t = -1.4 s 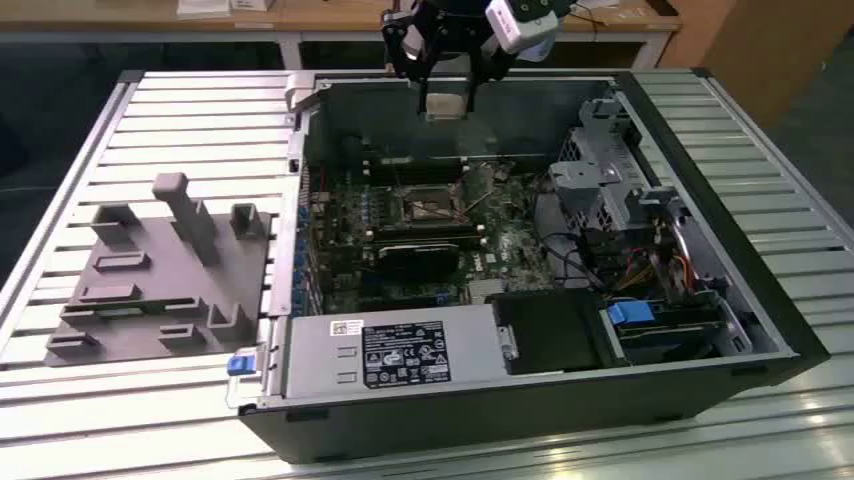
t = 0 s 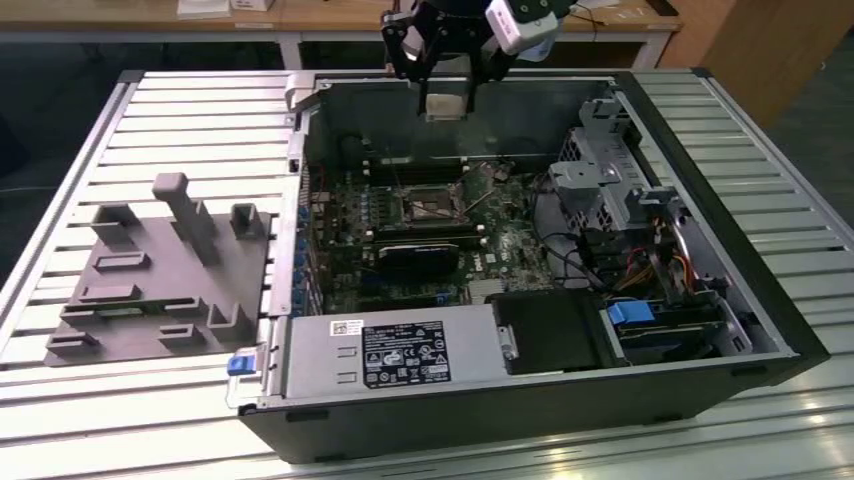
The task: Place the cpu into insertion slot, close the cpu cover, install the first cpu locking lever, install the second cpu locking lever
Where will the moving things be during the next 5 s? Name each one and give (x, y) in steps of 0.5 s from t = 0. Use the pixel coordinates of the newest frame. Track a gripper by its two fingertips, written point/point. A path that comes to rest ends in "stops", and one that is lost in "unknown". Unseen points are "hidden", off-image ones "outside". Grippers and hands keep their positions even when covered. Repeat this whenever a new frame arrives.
silver square cpu: (444, 107) (444, 112) (443, 117) (443, 120) (443, 122) (443, 125) (443, 127) (443, 129) stops
gripper: (466, 108)/(426, 107) (465, 112)/(426, 112) (464, 117)/(426, 117) (464, 120)/(425, 120) (464, 123)/(425, 122) (463, 125)/(425, 124) (463, 127)/(425, 127) (463, 129)/(425, 128) stops

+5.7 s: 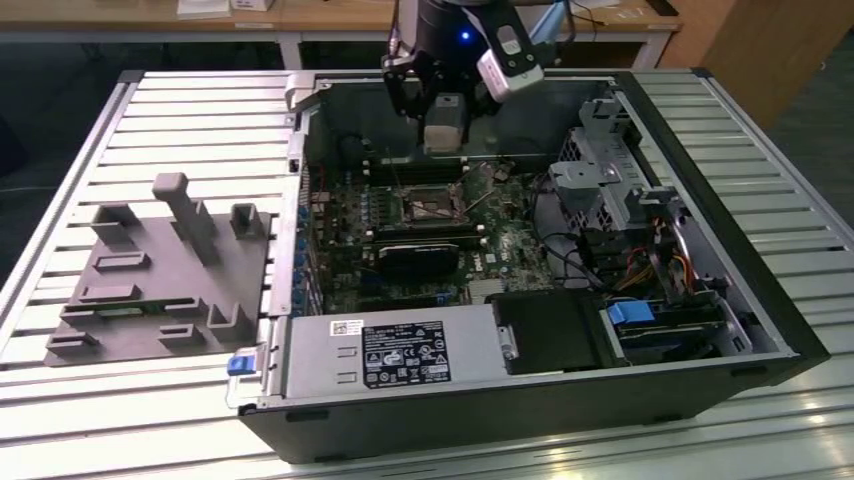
silver square cpu: (442, 139) (441, 144) (441, 149) (440, 154) (440, 158) stops
gripper: (461, 139)/(424, 139) (460, 144)/(424, 144) (460, 148)/(424, 148) (459, 153)/(423, 152) (459, 157)/(423, 157) (458, 161)/(423, 161) stops

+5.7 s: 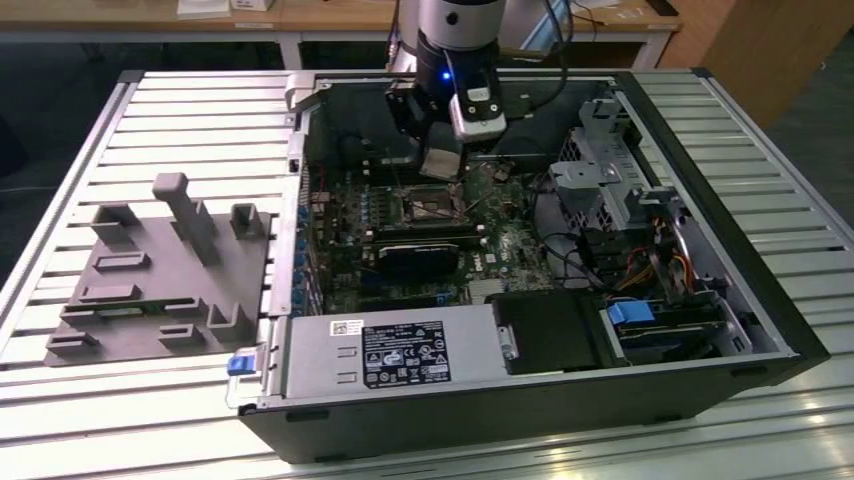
gripper: (462, 168)/(428, 159) (463, 169)/(430, 159) (463, 171)/(431, 158) (463, 172)/(433, 158) (464, 174)/(435, 158) (464, 176)/(437, 158) (464, 177)/(439, 158) (463, 179)/(441, 158) stops

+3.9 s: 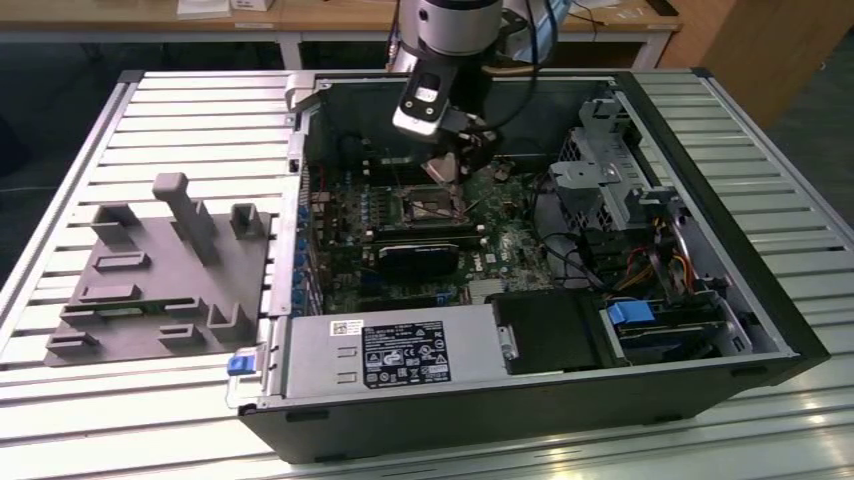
silver square cpu: (443, 168) (443, 169) (443, 170) (444, 171) (444, 171) (444, 171) (444, 173) (443, 177) (441, 181) stops
gripper: (463, 181)/(443, 159) (462, 182)/(445, 160) (462, 184)/(447, 160) (461, 185)/(449, 161) (460, 187)/(450, 162) (459, 189)/(452, 164) (457, 191)/(453, 166) (453, 194)/(450, 169) (452, 198)/(449, 173) stops

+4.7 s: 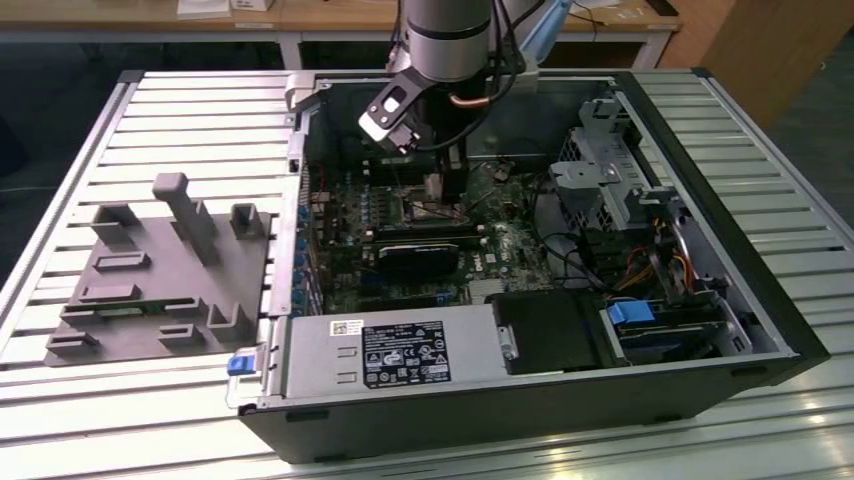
silver square cpu: (440, 187) (438, 188) (437, 190) (435, 191) (435, 194) (434, 196) stops
gripper: (451, 202)/(448, 177) (449, 205)/(445, 180) (446, 205)/(442, 180) (445, 206)/(441, 181) (444, 209)/(440, 184) (442, 210)/(438, 186) stops

